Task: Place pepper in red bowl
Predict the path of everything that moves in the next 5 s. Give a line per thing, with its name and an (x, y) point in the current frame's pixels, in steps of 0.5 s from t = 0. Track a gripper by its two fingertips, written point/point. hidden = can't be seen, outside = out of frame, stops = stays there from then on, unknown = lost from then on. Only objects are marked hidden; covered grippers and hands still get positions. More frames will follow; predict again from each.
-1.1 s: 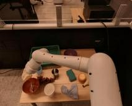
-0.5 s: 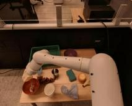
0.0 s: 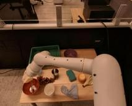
red chili pepper: (26, 81) (26, 82) (29, 88) stops
robot's right gripper: (24, 86)/(21, 75) (25, 88)/(20, 73) (24, 87)/(19, 73) stops

